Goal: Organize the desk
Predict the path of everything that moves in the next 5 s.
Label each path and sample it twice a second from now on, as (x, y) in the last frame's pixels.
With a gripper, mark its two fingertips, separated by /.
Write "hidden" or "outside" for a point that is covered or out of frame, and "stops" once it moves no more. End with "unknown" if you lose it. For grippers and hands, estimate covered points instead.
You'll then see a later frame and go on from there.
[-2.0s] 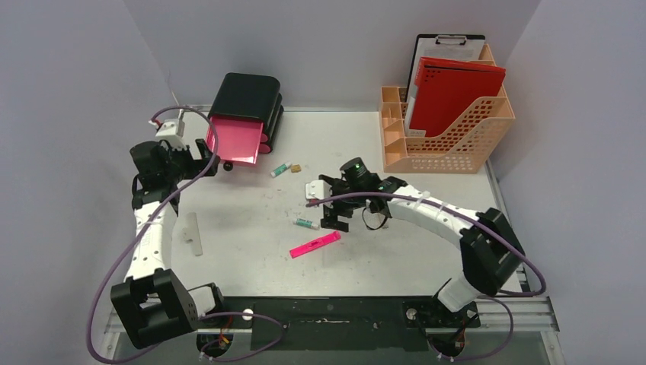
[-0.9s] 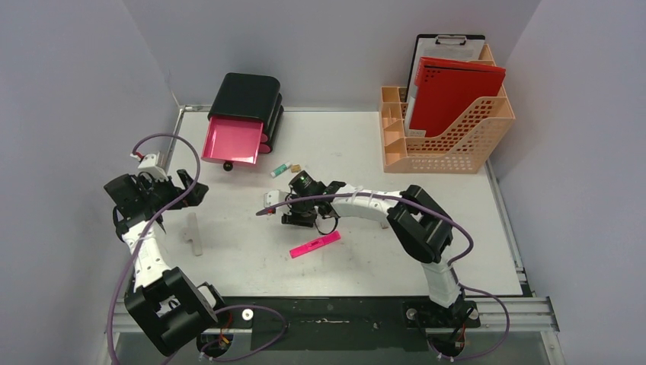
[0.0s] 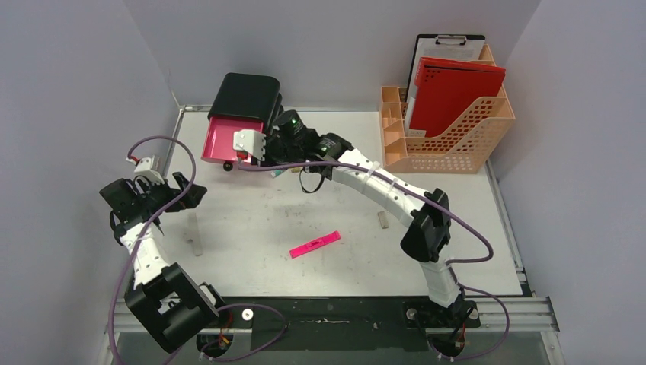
robot's right gripper: (260, 162)/(261, 156) (228, 165)/(229, 160) (220, 165)/(220, 160) (217, 155)/(218, 149) (227, 148)/(228, 143) (229, 155)/(230, 141) (236, 167)/(237, 137) (279, 167)/(280, 140) (291, 180)/(292, 157) (283, 176)/(283, 153) (284, 182)/(283, 165)

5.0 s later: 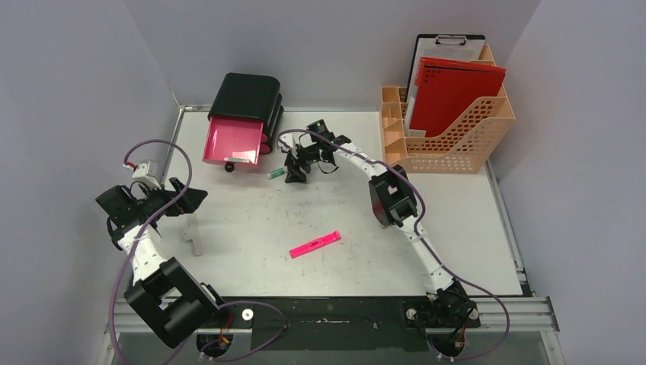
green and white glue stick: (278, 172) (277, 179) (274, 180) (263, 166) (241, 156) hidden hidden (238, 156) stops
robot's left gripper: (185, 193)/(206, 191) (184, 192)/(205, 191) (183, 191)/(204, 190) (183, 191)/(204, 190) (182, 192)/(202, 191) (182, 192)/(203, 191) (182, 192)/(203, 191) (214, 184)/(234, 190) (222, 172)/(244, 178) (221, 165)/(239, 168) (229, 165)/(236, 166)
robot's right gripper: (284, 182)/(283, 167) (283, 183)/(283, 178) (289, 185)/(288, 179) (274, 170)/(274, 164) (253, 159)/(254, 152) (245, 150)/(247, 144) (238, 154)/(243, 131) (256, 157)/(263, 131) (336, 152)/(352, 132) (346, 171)/(360, 155) (347, 169)/(361, 153)

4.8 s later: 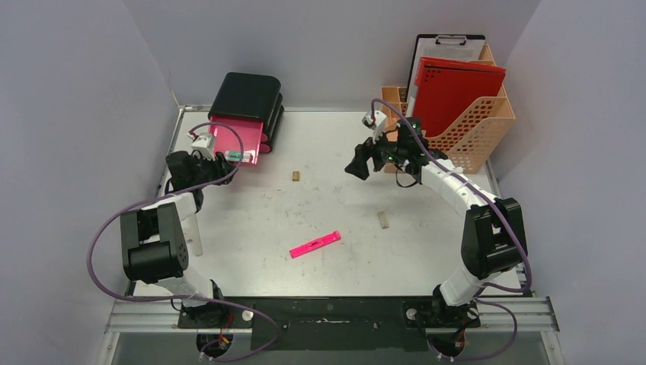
green and white glue stick: (238, 156) (237, 149) (241, 140) (250, 131) (256, 125) hidden hidden hidden hidden hidden hidden
black drawer cabinet: (247, 109) (249, 109) (254, 107) (259, 105) (262, 104) stops
pink drawer with black knob: (233, 140) (236, 137) (242, 130) (250, 124) (256, 120) (259, 116) (262, 113) stops
pink drawer with black knob: (243, 134) (245, 133) (251, 130) (256, 128) (259, 128) (261, 126) stops
robot's left gripper: (228, 166)/(236, 167) (228, 161)/(235, 162) (230, 150)/(237, 151) (234, 141)/(241, 141) (244, 146)/(252, 145) (247, 130)/(255, 129) (248, 112)/(258, 111) (249, 111)/(261, 110) (245, 119)/(253, 119) (252, 124)/(258, 123) (256, 116)/(263, 116)

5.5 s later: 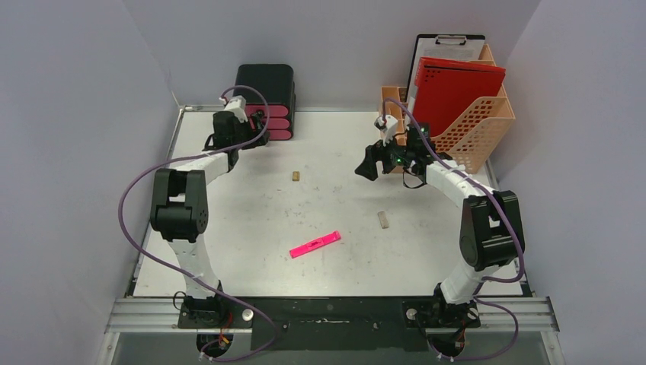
pink drawer with black knob: (264, 123) (264, 123) (264, 123) (264, 123) (264, 123) (264, 123) (264, 123) (264, 123) (261, 128) (257, 138) (256, 143)
robot's left gripper: (254, 136)/(268, 133) (252, 126)/(265, 124) (256, 123)/(269, 122) (259, 123)/(270, 121) (259, 131)/(268, 128) (259, 134)/(269, 130) (259, 130)/(268, 127) (261, 129)/(267, 127) (259, 140)/(264, 139) (254, 156)/(259, 154) (254, 164)/(259, 162)

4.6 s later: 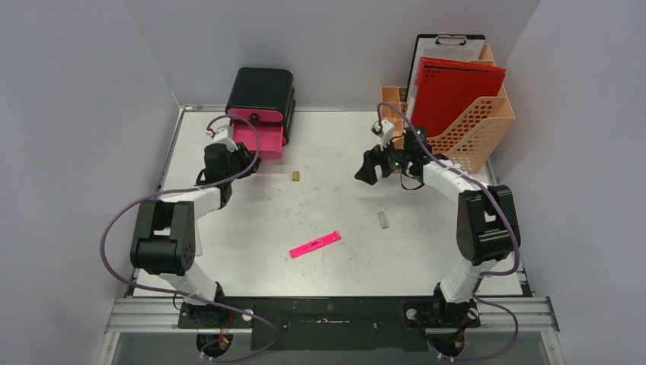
robot's left gripper: (253, 161)/(259, 159) (252, 165)/(261, 162) (240, 167)/(262, 163) (190, 183)/(213, 175) (176, 196)/(197, 188) (173, 190)/(198, 186) stops
robot's right gripper: (356, 176)/(371, 163) (348, 192)/(358, 172) (330, 242)/(322, 215) (322, 252)/(312, 226) (316, 257)/(307, 233) (313, 251)/(311, 245) (281, 201)/(280, 194) (259, 166)/(258, 159) (250, 153)/(251, 145) (253, 149)/(254, 142) (247, 144)/(248, 137)

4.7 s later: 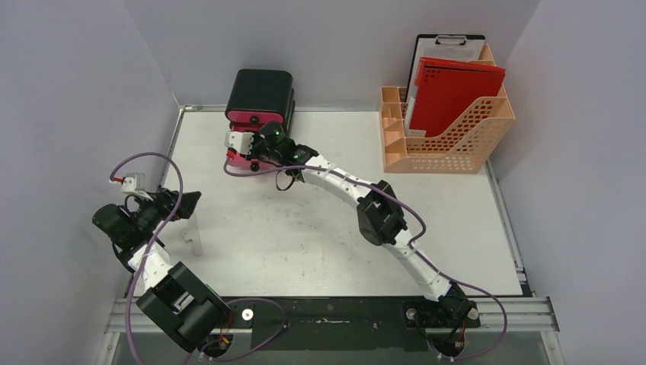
robot's left gripper: (178, 191)/(198, 191) (178, 191)/(198, 191) (177, 190)/(198, 191) (179, 190)/(199, 192) (180, 195)/(205, 200) (194, 214)/(213, 228) (196, 241)/(209, 259) (184, 234)/(201, 254) (180, 222)/(194, 244) (180, 217)/(187, 239) (187, 227)/(192, 246)
robot's right gripper: (251, 144)/(252, 137) (247, 148)/(248, 141) (249, 156)/(251, 140) (252, 157)/(253, 136) (267, 171)/(268, 139) (305, 212)/(305, 183) (303, 212)/(303, 183) (301, 215)/(301, 188) stops

